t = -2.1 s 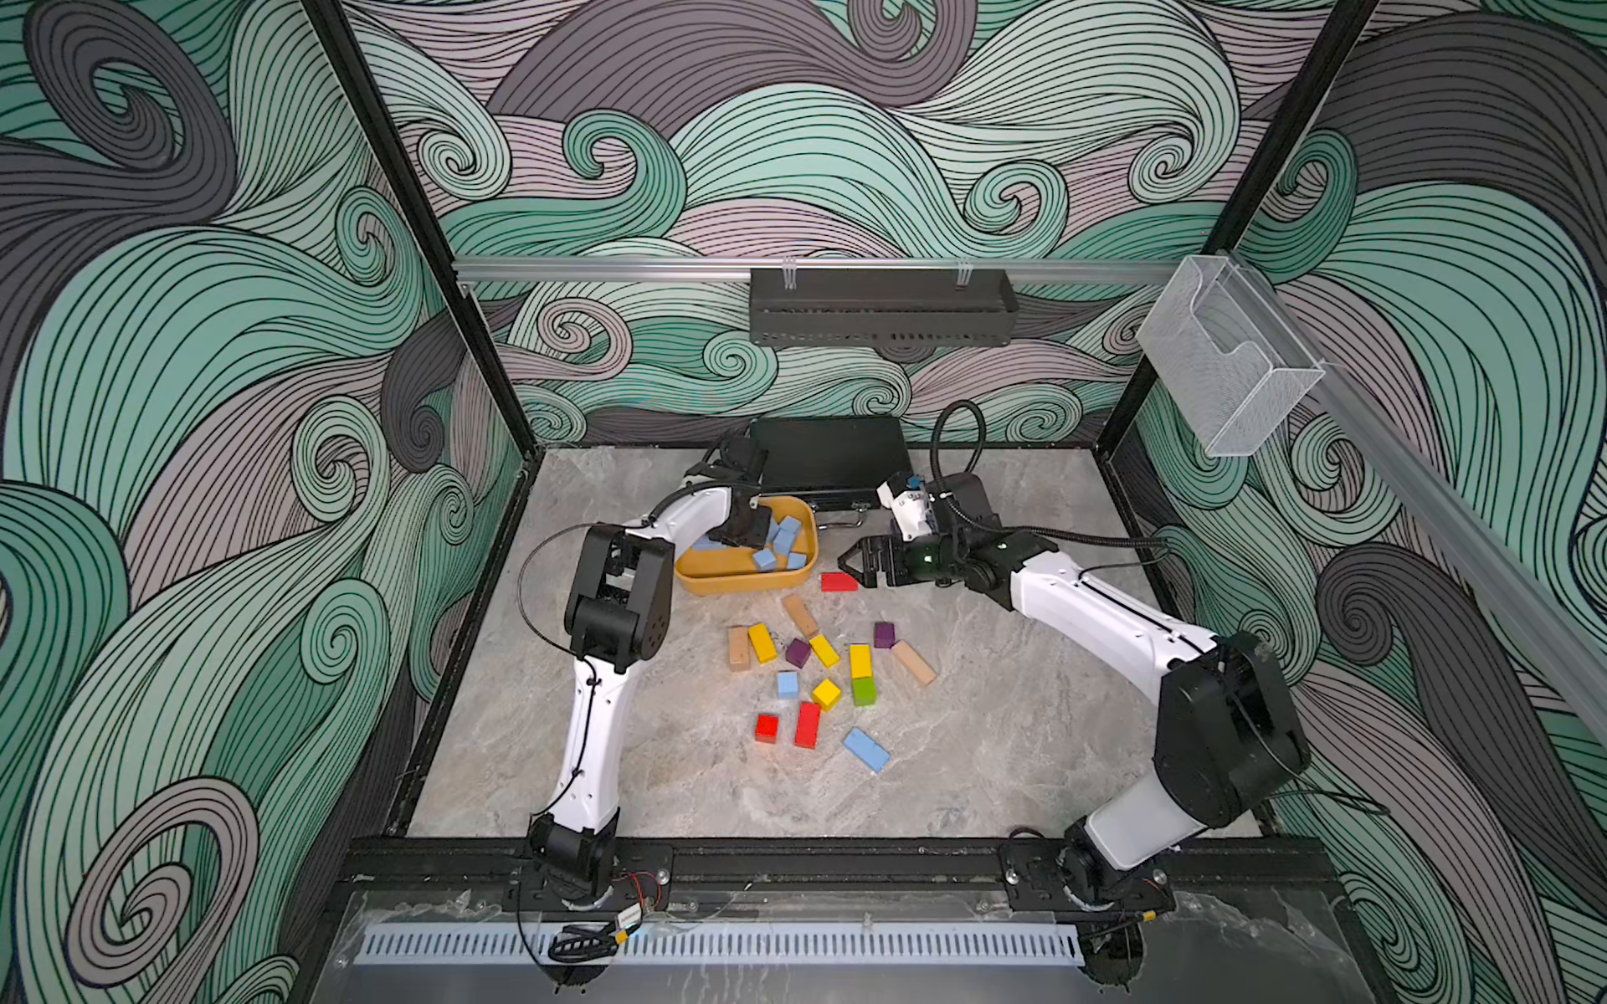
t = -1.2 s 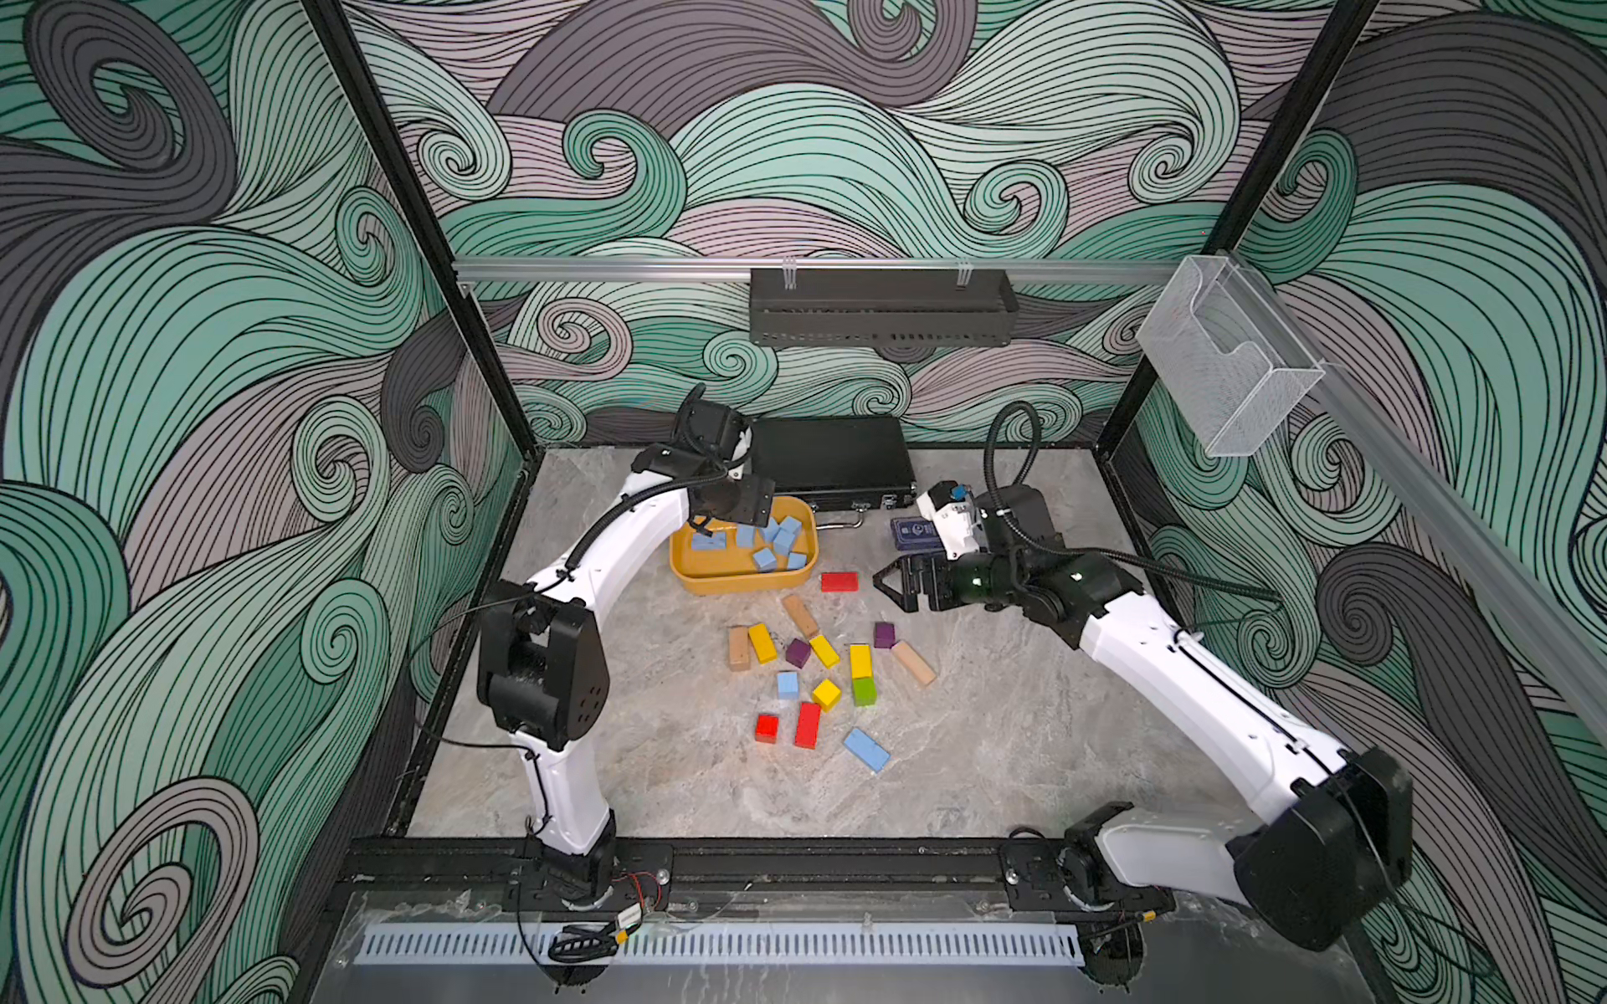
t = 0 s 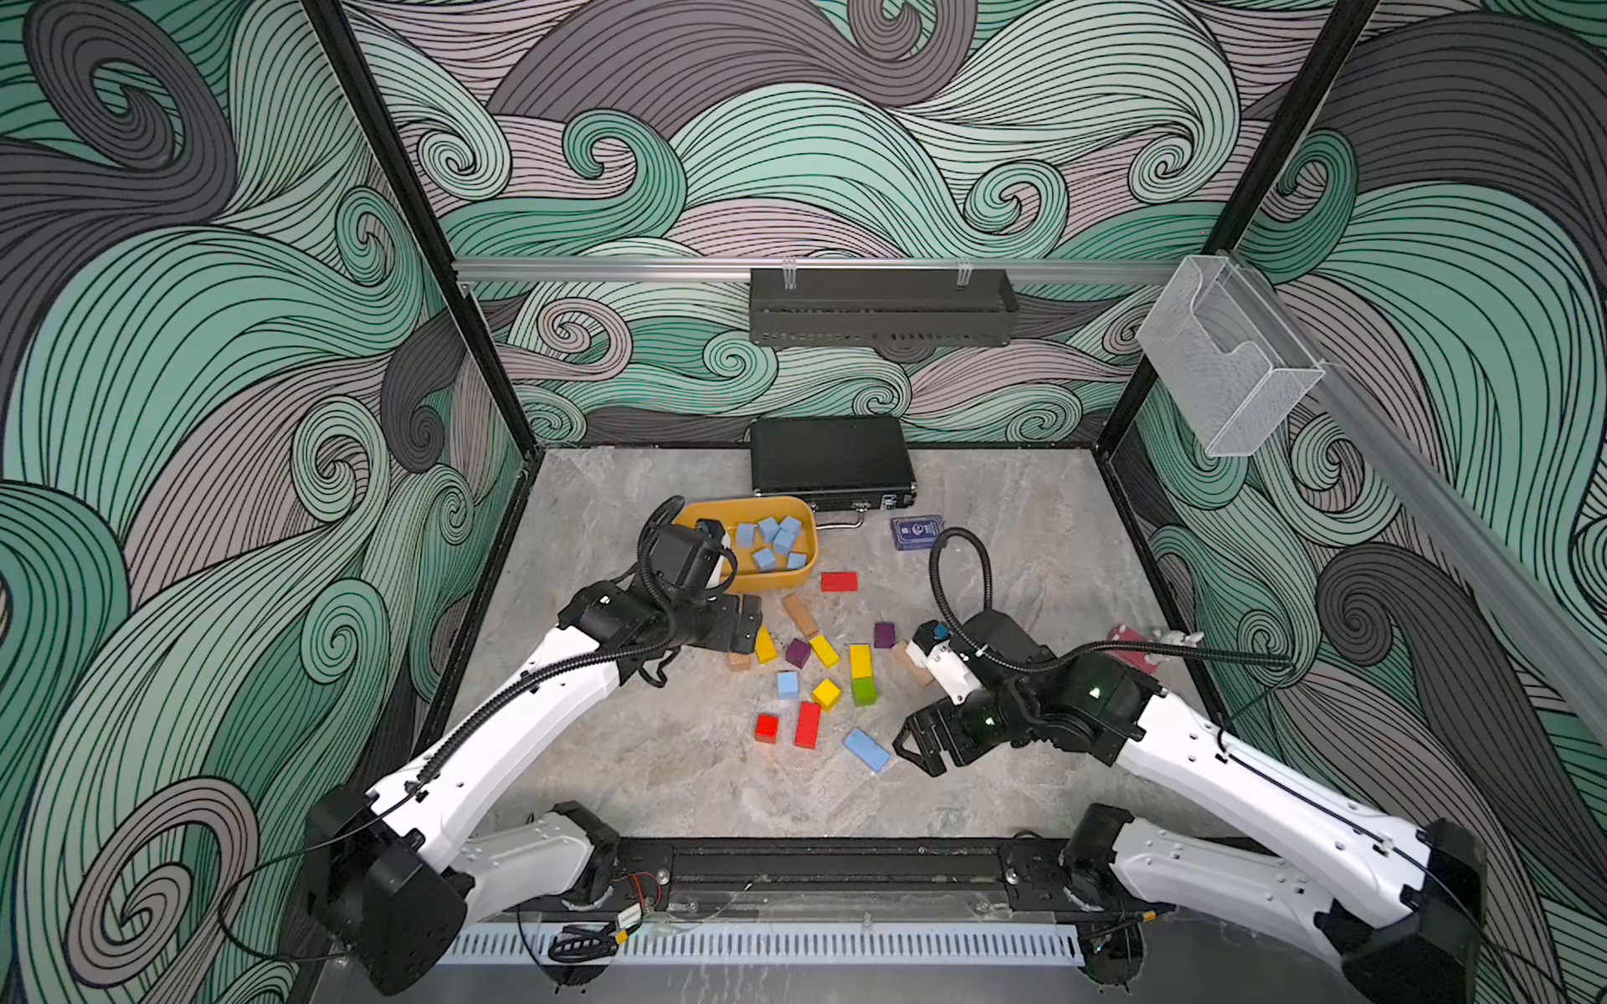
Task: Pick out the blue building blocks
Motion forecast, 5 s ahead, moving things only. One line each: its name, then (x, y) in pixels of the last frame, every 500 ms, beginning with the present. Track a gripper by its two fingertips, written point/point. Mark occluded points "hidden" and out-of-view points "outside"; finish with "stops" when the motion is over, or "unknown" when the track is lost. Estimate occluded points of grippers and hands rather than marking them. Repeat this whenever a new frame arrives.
robot's left gripper: (694, 610)/(759, 619) (672, 626)/(739, 632) (643, 635)/(711, 634) (631, 638)/(698, 632) (628, 637)/(695, 631) (626, 636)/(693, 630) (626, 626)/(693, 622) (625, 581)/(695, 579) (621, 565)/(689, 561) (611, 558)/(677, 548) (615, 554)/(678, 545)
robot's right gripper: (896, 749)/(947, 720) (874, 761)/(922, 730) (856, 762)/(895, 730) (852, 759)/(883, 729) (855, 754)/(877, 730) (856, 749)/(869, 735) (857, 731)/(870, 717) (822, 655)/(836, 643) (782, 593)/(796, 582) (760, 548)/(774, 539) (738, 535)/(751, 526)

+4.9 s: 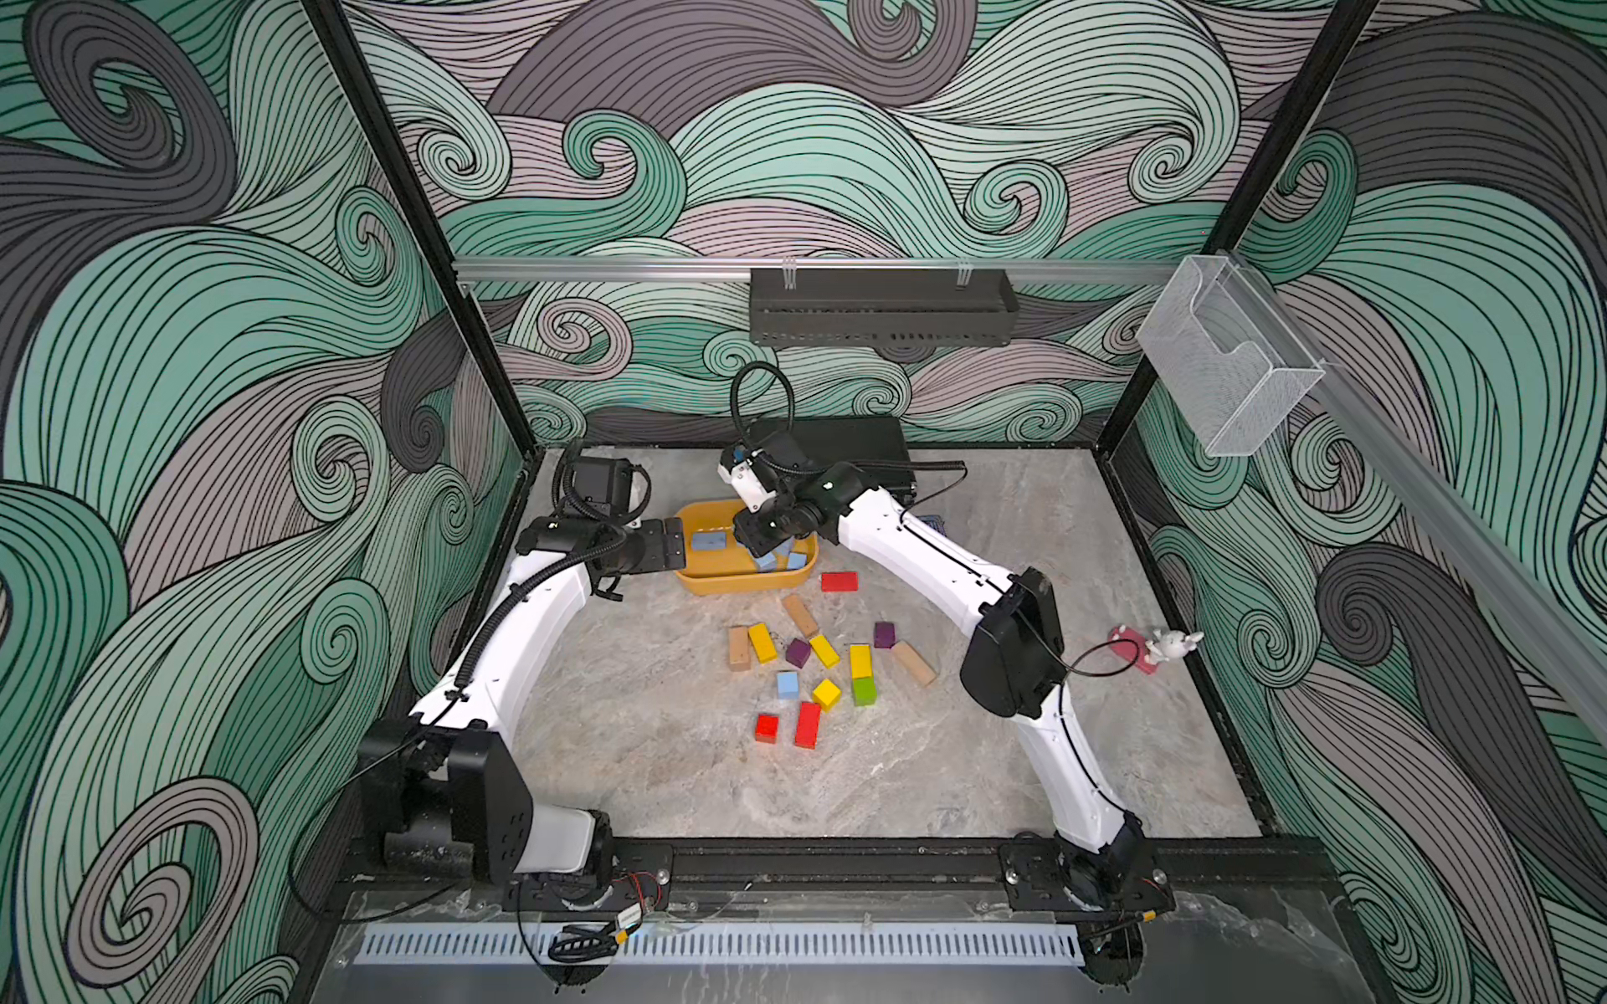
robot's left gripper: (616, 554)/(679, 545) (614, 560)/(677, 550) (613, 561)/(676, 552) (613, 562)/(676, 553) (614, 575)/(677, 566) (610, 564)/(674, 556) (614, 557)/(679, 549) (642, 579)/(705, 572) (697, 608)/(759, 607) (735, 639)/(796, 641) (753, 664)/(809, 667)
robot's right gripper: (740, 534)/(754, 525) (732, 538)/(745, 530) (725, 546)/(737, 538) (722, 551)/(734, 544) (718, 558)/(737, 547) (710, 556)/(738, 540) (712, 531)/(751, 508) (757, 557)/(806, 529) (829, 612)/(880, 582) (871, 674)/(923, 652) (893, 696)/(946, 685)

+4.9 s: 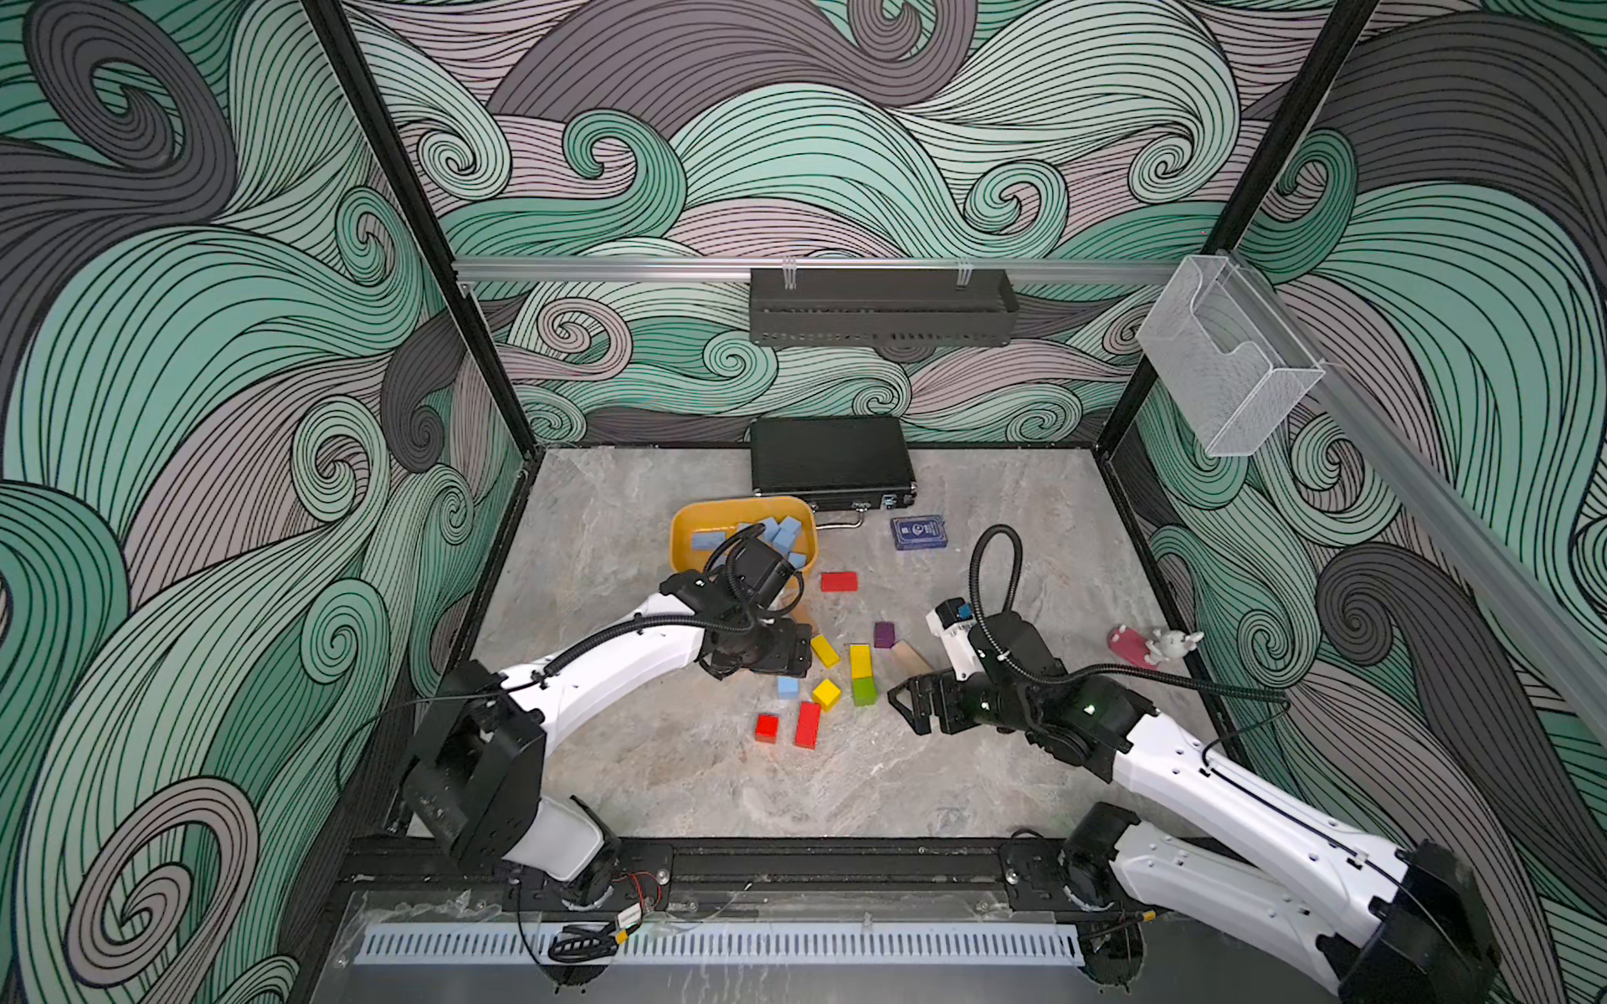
robot's left gripper: (751, 659)/(809, 662) (768, 661)/(817, 664) (767, 681)/(810, 684) (768, 688)/(805, 689) (773, 689)/(801, 689) (776, 691)/(796, 691) (776, 678)/(796, 678) (783, 608)/(804, 611) (756, 560)/(777, 563) (716, 543)/(736, 545) (701, 546)/(720, 548)
robot's right gripper: (890, 696)/(942, 682) (903, 687)/(956, 682) (904, 682)/(955, 678) (902, 679)/(953, 674) (902, 679)/(952, 674) (902, 677)/(951, 672) (896, 672)/(943, 664) (888, 652)/(929, 635) (871, 619)/(909, 599) (841, 574)/(882, 559) (809, 553)/(849, 544)

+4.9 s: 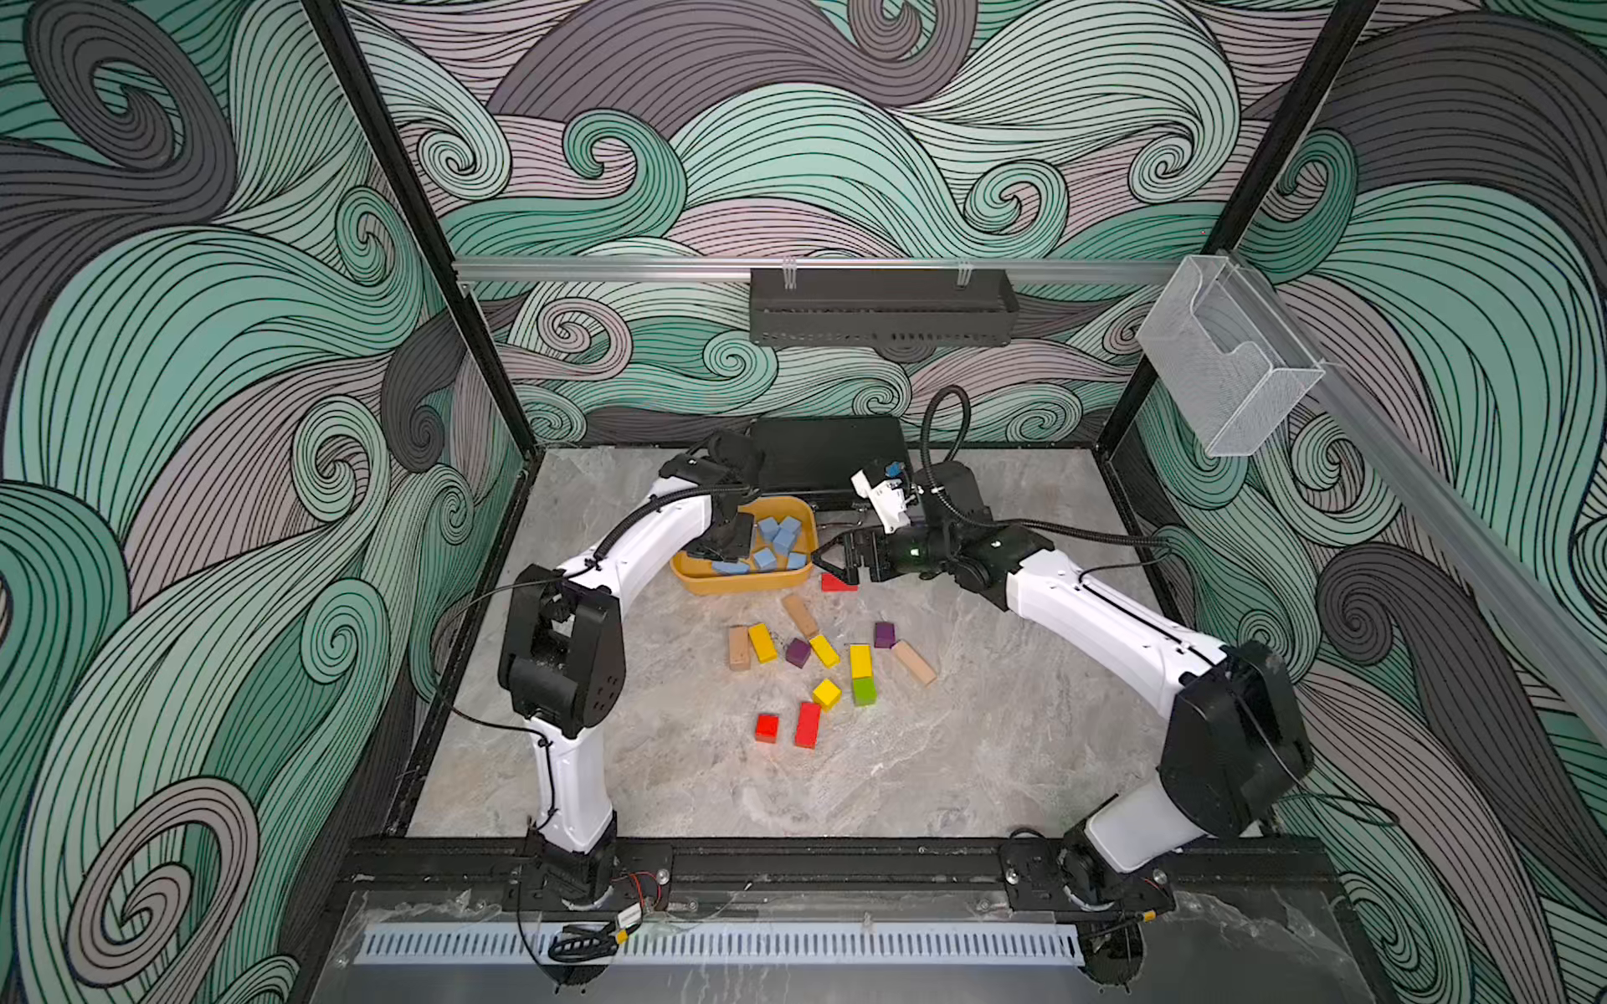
robot's left gripper: (706, 549)/(725, 551) (695, 553)/(712, 554) (696, 559)/(713, 560) (695, 560)/(712, 561) (690, 553)/(707, 554) (705, 547)/(722, 547) (692, 546)/(709, 546) (693, 547)/(710, 547) (692, 545)/(720, 544) (682, 515)/(724, 513) (658, 494)/(713, 492)

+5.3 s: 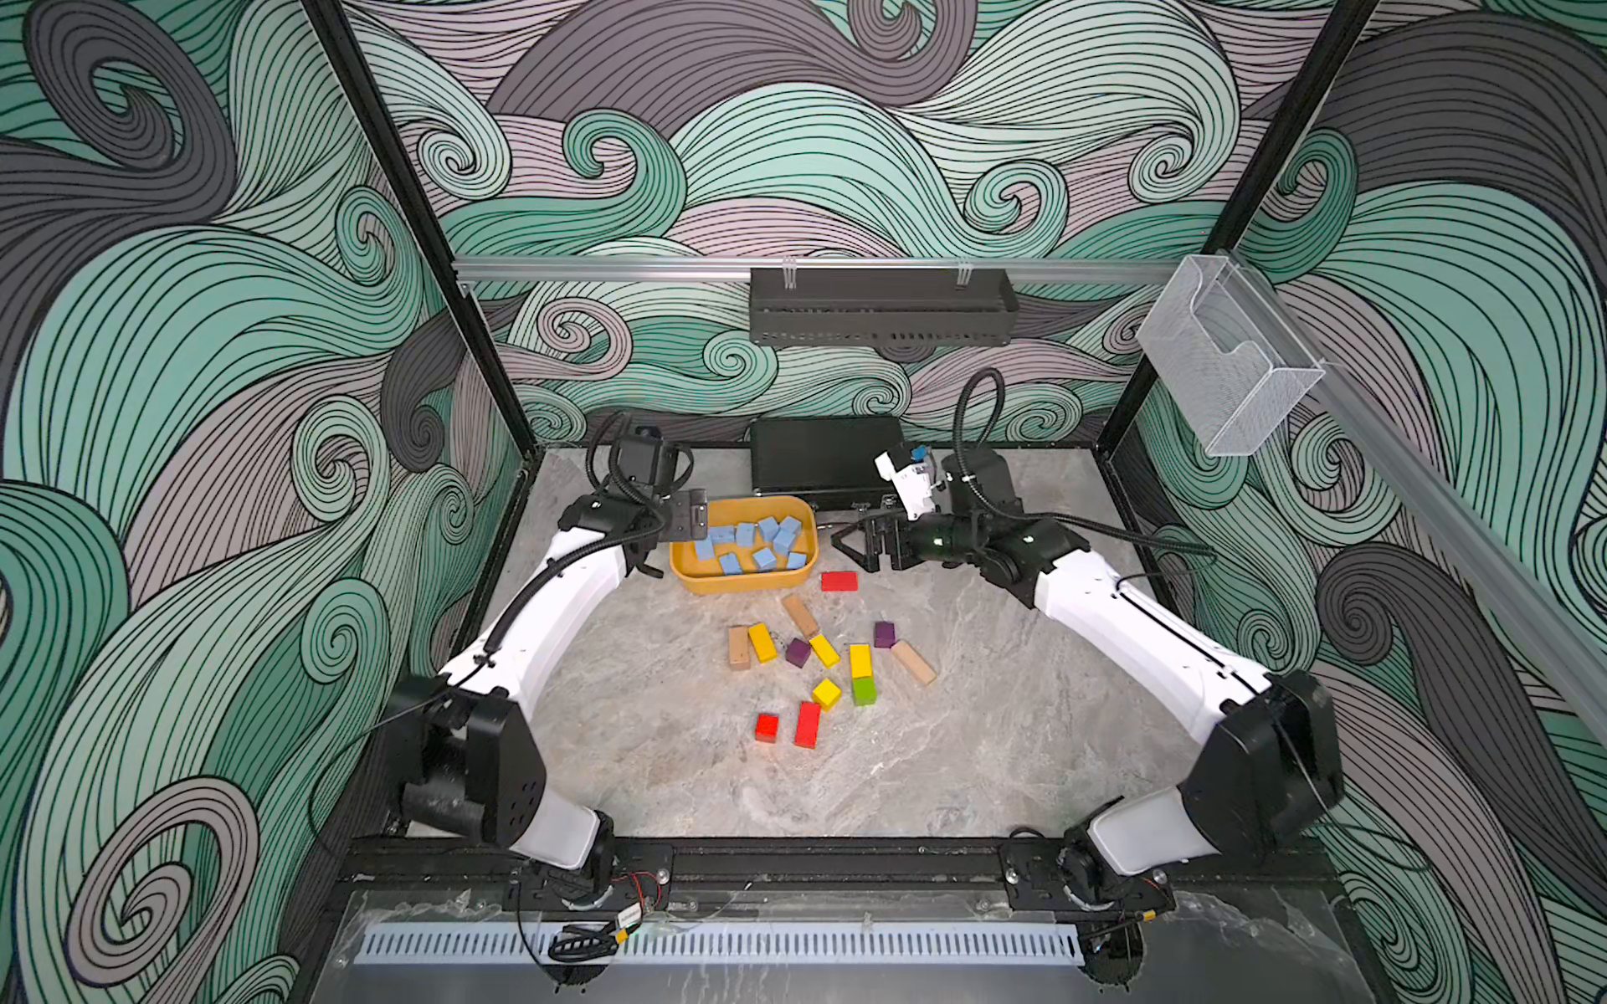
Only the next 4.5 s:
robot's left gripper: (627, 512)/(692, 510) (577, 559)/(646, 550) (563, 594)/(628, 581) stops
robot's right gripper: (834, 540)/(876, 528) (922, 551)/(984, 533) (1014, 571)/(1085, 580) (1032, 580)/(1098, 597) (1012, 572)/(1076, 581) (1009, 572)/(1072, 579) (1006, 573)/(1069, 580) stops

